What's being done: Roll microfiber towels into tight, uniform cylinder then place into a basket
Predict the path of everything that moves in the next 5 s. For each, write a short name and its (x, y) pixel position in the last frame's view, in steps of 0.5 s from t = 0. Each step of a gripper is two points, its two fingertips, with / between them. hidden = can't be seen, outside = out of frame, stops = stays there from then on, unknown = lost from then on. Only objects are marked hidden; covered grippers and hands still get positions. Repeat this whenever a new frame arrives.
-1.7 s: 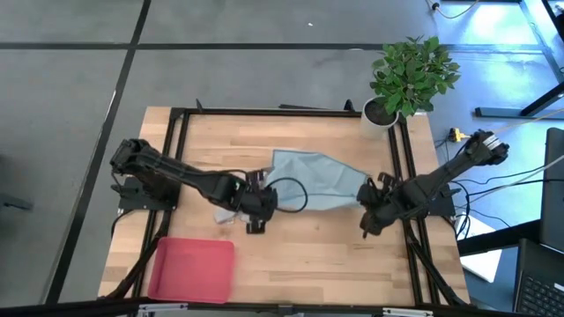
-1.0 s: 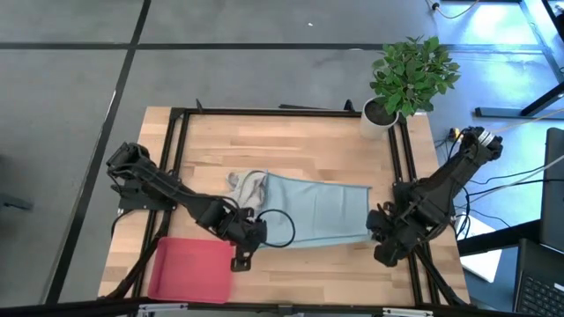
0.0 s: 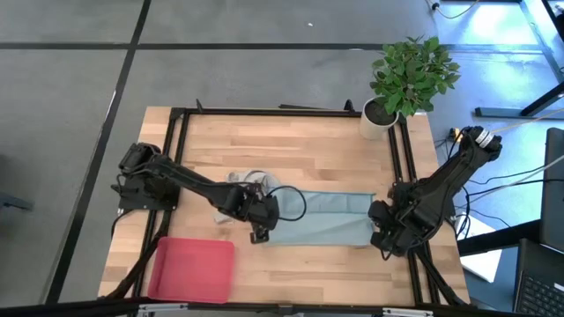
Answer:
light blue microfiber towel: (318, 218) (319, 215) (320, 211) (321, 208) stops
robot's left gripper: (267, 215)/(267, 215) (271, 202)/(271, 202) (273, 193)/(273, 193) (276, 185)/(276, 185) (276, 183)/(276, 183) (276, 180)/(276, 181) (274, 173)/(277, 177) (277, 188)/(278, 193) (275, 201)/(277, 207) stops
robot's right gripper: (373, 218)/(373, 217) (373, 205)/(373, 204) (374, 194)/(374, 194) (373, 193)/(374, 192) (372, 194)/(373, 192) (370, 196)/(374, 190) (364, 202)/(370, 194) (358, 223)/(360, 213) (363, 232)/(363, 222) (365, 227)/(366, 220) (368, 218)/(368, 218)

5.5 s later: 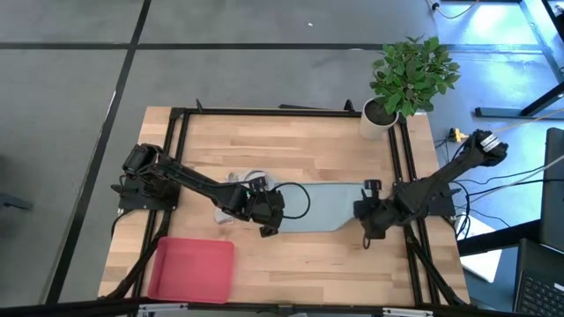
light blue microfiber towel: (317, 205) (303, 205) (296, 205) stops
robot's right gripper: (359, 208)/(359, 207) (325, 195)/(325, 194) (306, 190)/(306, 190) (299, 202)/(299, 202) (297, 212)/(295, 206) (297, 218)/(292, 206) (314, 220)/(309, 209) (315, 219)/(311, 208) (307, 217)/(303, 206) (289, 215)/(285, 203) (283, 220)/(279, 208)

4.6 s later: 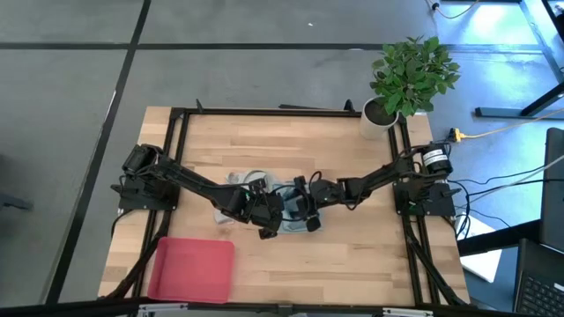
robot's left gripper: (275, 204)/(276, 209) (275, 204)/(276, 209) (274, 204)/(275, 209) (278, 205)/(279, 210) (279, 201)/(281, 206) (287, 200)/(288, 205) (286, 201)/(287, 206) (286, 201)/(287, 206) (282, 214)/(283, 220) (282, 216)/(283, 221) (279, 209)/(280, 214)
robot's right gripper: (286, 214)/(282, 202) (284, 220)/(279, 208) (305, 217)/(301, 206) (320, 216)/(317, 204) (318, 202)/(317, 190) (315, 202)/(314, 190) (318, 210)/(317, 198) (317, 206)/(317, 194) (308, 192)/(308, 180) (309, 192)/(309, 181) (312, 198)/(312, 187)

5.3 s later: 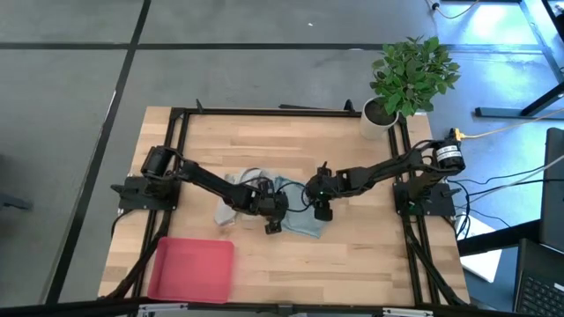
light blue microfiber towel: (300, 207) (298, 204) (294, 201) (293, 199) (296, 197) (297, 196) (298, 195) (298, 194) (303, 195) stops
robot's left gripper: (278, 205)/(279, 210) (279, 195)/(280, 200) (282, 191)/(283, 196) (284, 209)/(285, 214) (281, 196)/(282, 201) (280, 189)/(281, 194) (286, 206)/(286, 211) (287, 213)/(287, 219) (281, 209)/(281, 214) stops
robot's right gripper: (313, 205)/(313, 194) (314, 209)/(315, 198) (316, 202)/(318, 190) (320, 202)/(322, 191) (321, 215)/(323, 204) (319, 210)/(321, 198) (321, 212)/(320, 200) (320, 212)/(320, 200) (316, 222)/(316, 210) (316, 221)/(315, 208) (316, 227)/(314, 215)

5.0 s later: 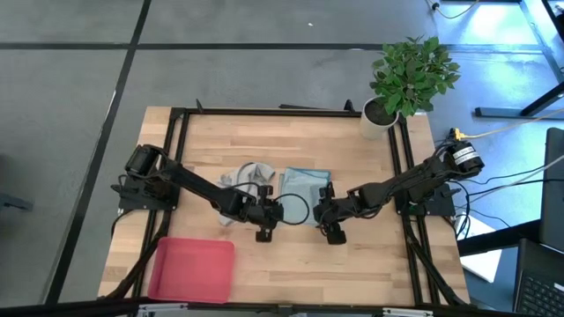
robot's left gripper: (280, 211)/(279, 217) (283, 215)/(283, 222) (283, 216)/(282, 223) (282, 217)/(281, 222) (281, 219)/(281, 219) (280, 219)/(280, 219) (280, 220)/(280, 220) (278, 230)/(278, 230) (282, 224)/(282, 224) (281, 229)/(281, 229) (280, 229)/(280, 229)
robot's right gripper: (316, 227)/(314, 215) (316, 227)/(314, 215) (317, 227)/(315, 215) (320, 226)/(319, 214) (322, 230)/(319, 218) (322, 225)/(320, 214) (320, 223)/(320, 222) (321, 235)/(320, 234) (321, 229)/(321, 228) (321, 226)/(321, 225) (317, 218)/(317, 217)

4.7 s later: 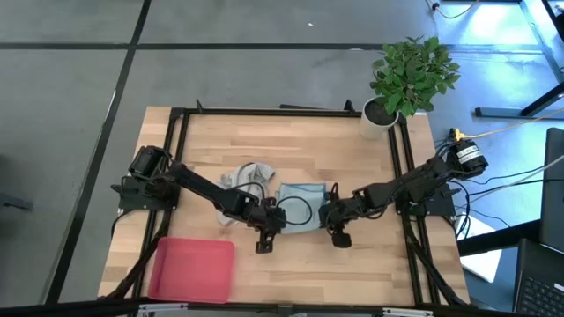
light blue microfiber towel: (300, 208) (296, 201) (294, 198) (294, 196) stops
robot's left gripper: (280, 233)/(280, 233) (280, 230)/(280, 230) (281, 229)/(281, 229) (280, 226)/(280, 226) (276, 209)/(276, 209) stops
robot's right gripper: (321, 228)/(321, 227) (315, 213)/(316, 212) (314, 205)/(314, 204) (313, 206)/(313, 205) (313, 206)/(313, 205) (313, 207)/(313, 205) (311, 208)/(311, 202) (313, 201)/(314, 192) (314, 216)/(313, 207) (316, 211)/(315, 202) (316, 208)/(315, 204)

